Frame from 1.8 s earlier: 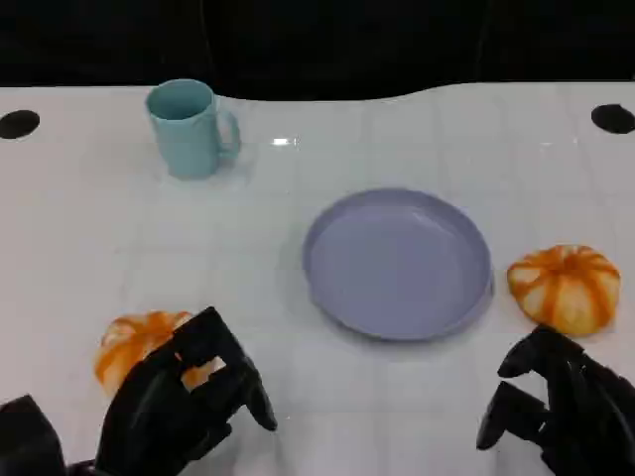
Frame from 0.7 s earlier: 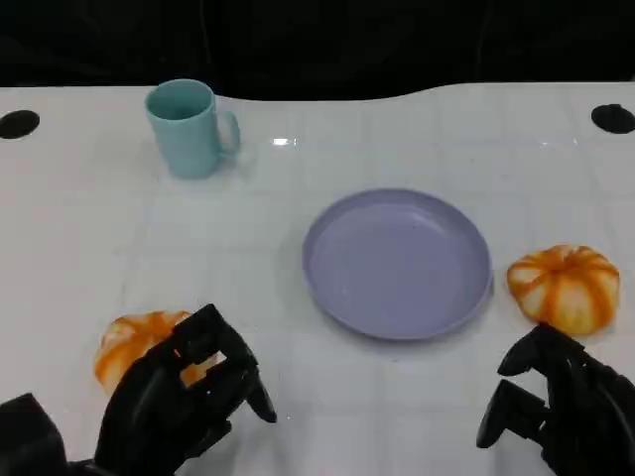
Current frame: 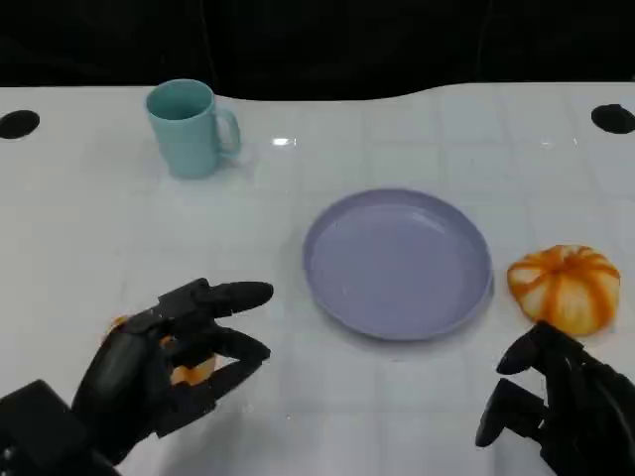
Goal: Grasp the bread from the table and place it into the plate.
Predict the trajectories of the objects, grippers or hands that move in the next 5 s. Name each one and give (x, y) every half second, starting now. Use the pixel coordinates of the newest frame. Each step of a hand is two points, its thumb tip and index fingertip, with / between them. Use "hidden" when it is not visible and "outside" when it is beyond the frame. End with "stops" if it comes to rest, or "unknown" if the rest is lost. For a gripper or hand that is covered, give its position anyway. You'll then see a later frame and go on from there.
orange-striped round bread: (156, 361) (156, 361) (156, 361) (156, 361) (157, 361) (158, 361) (160, 360) (164, 357) (163, 347) (161, 335) (168, 302)
hand on the left: (264, 358)/(273, 290) (250, 384)/(259, 276) (210, 386)/(240, 264) (167, 400)/(219, 283) (164, 401)/(215, 291) (162, 402)/(212, 300) (163, 399)/(210, 306) (169, 390)/(213, 309) (179, 377)/(208, 313) (189, 364)/(201, 317) (200, 334)/(206, 296)

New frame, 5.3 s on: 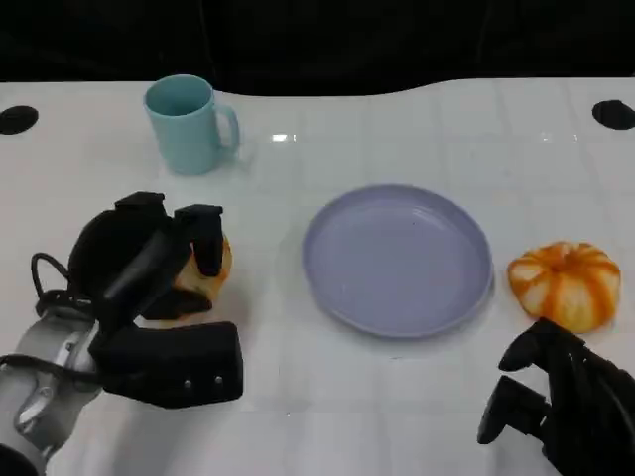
orange-striped round bread: (177, 270) (226, 237) (272, 221) (320, 213) (349, 213) (358, 214) (387, 224) (389, 246) (395, 261) stops
hand on the left: (211, 303)/(211, 274) (262, 260)/(254, 249) (304, 247)/(299, 237) (349, 238)/(344, 229) (378, 237)/(373, 230) (385, 239)/(382, 231) (413, 254)/(418, 238) (412, 273)/(438, 225) (411, 284)/(443, 187) (404, 281)/(438, 164) (396, 286)/(421, 165)
hand on the right: (481, 442)/(500, 368) (485, 445)/(503, 371) (486, 446)/(504, 371) (483, 448)/(501, 373) (477, 451)/(495, 376) stops

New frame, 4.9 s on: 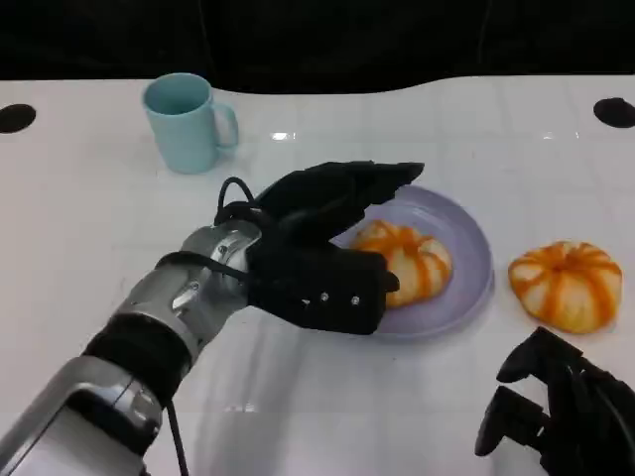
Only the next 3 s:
hand on the left: (399, 284)/(424, 166) (386, 295)/(413, 165) (368, 304)/(386, 184) (343, 324)/(365, 237) (320, 343)/(340, 291) (301, 362)/(303, 344) (281, 374)/(285, 361)

